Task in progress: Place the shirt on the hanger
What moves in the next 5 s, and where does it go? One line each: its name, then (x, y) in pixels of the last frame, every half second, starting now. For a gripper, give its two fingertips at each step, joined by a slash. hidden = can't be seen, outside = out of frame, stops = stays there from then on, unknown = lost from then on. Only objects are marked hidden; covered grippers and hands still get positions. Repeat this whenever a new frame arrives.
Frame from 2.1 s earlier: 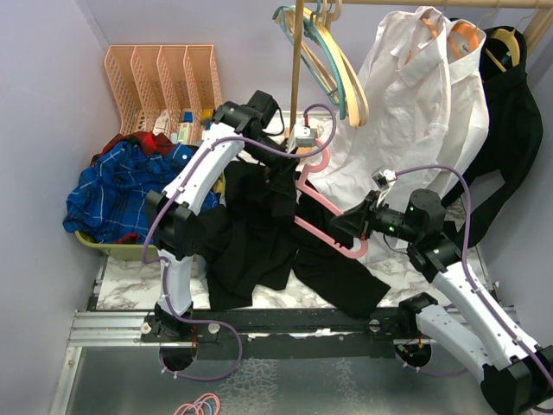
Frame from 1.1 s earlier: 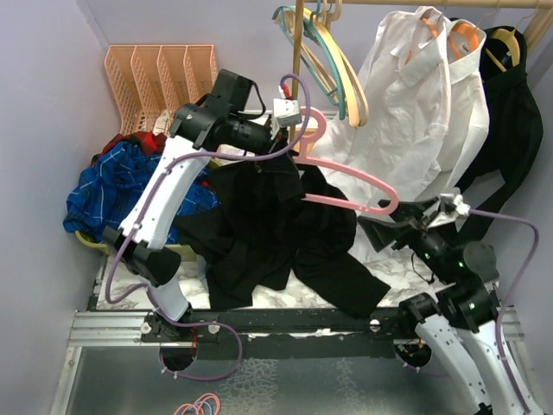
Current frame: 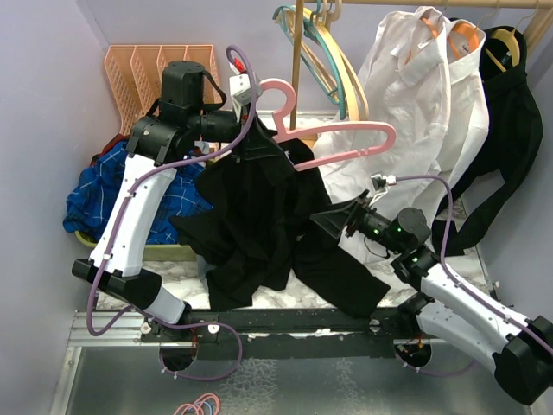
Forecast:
black shirt: (271, 229) (270, 227) (265, 224) (260, 223) (257, 220) (257, 214) (258, 209) (261, 207) (258, 211) (256, 223) (256, 240)
pink hanger: (290, 145) (281, 147) (262, 155) (249, 158) (244, 159) (241, 151) (239, 144) (241, 162) (232, 154) (233, 174) (242, 206)
robot's left gripper: (283, 147)/(283, 149) (277, 146)/(277, 147) (250, 155)/(251, 157) (237, 155)/(238, 157) (233, 156)/(234, 159) (233, 152)/(234, 154) (225, 141)/(226, 142) (231, 168)/(232, 170) (226, 156)/(227, 158) (226, 177)/(227, 179) (231, 202)/(231, 204)
robot's right gripper: (313, 213)/(322, 206) (315, 201)/(316, 201) (340, 176)/(341, 176) (339, 164)/(339, 164) (341, 161)/(343, 161) (343, 154)/(344, 154) (297, 182)/(298, 181) (320, 127)/(322, 127) (318, 173)/(319, 172) (333, 173)/(362, 147) (311, 194)/(314, 184)

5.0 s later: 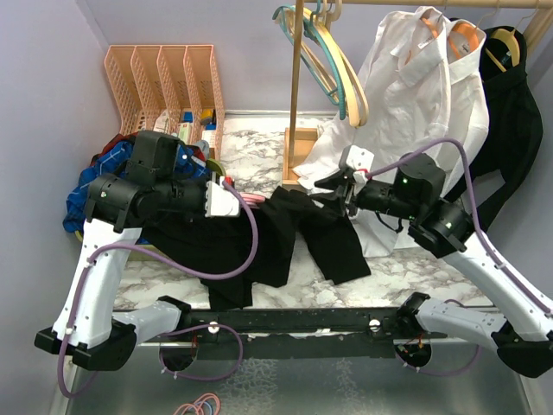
black shirt: (256, 240) (256, 243) (258, 243) (262, 239) (269, 229) (282, 223) (289, 237) (291, 238) (294, 240) (305, 224) (326, 194)
pink hanger: (242, 206) (241, 206) (246, 203) (263, 195) (294, 184) (323, 176) (331, 195) (337, 199) (348, 192) (346, 151) (366, 103)
robot's left gripper: (231, 202)/(231, 205) (237, 206)/(236, 209) (244, 203)/(243, 205) (252, 183)/(251, 193) (244, 143)/(256, 180) (217, 126)/(242, 153) (245, 149)/(253, 159) (238, 139)/(238, 139) (193, 132)/(223, 156) (166, 169)/(198, 195) (180, 190)/(207, 213)
robot's right gripper: (310, 194)/(314, 184) (294, 225)/(292, 188) (293, 224)/(293, 208) (303, 211)/(304, 209) (330, 220)/(332, 219) (354, 220)/(356, 219) (365, 238)/(367, 237) (362, 243)/(364, 242) (368, 233)/(371, 233) (364, 183)/(366, 184) (373, 140)/(375, 140)

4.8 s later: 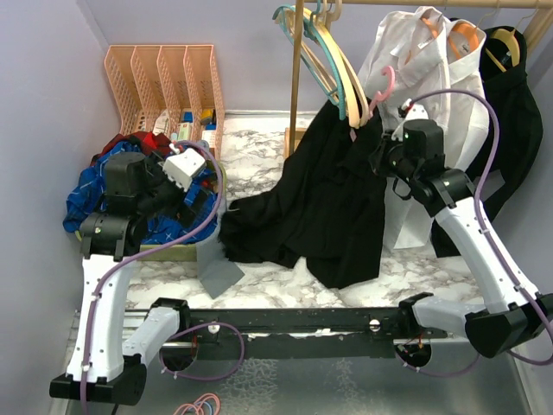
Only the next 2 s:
black shirt: (321, 206) (332, 176) (338, 163) (349, 156) (358, 150)
pink hanger: (365, 119) (367, 79) (379, 56) (395, 44) (408, 36)
robot's left gripper: (174, 179)/(203, 203) (183, 192)/(209, 215) (188, 200)/(213, 223) (181, 196)/(209, 216) (155, 181)/(191, 194)
robot's right gripper: (371, 158)/(374, 158) (382, 126)/(385, 125) (395, 102)/(398, 101) (406, 79)/(410, 79) (413, 85)/(416, 85)

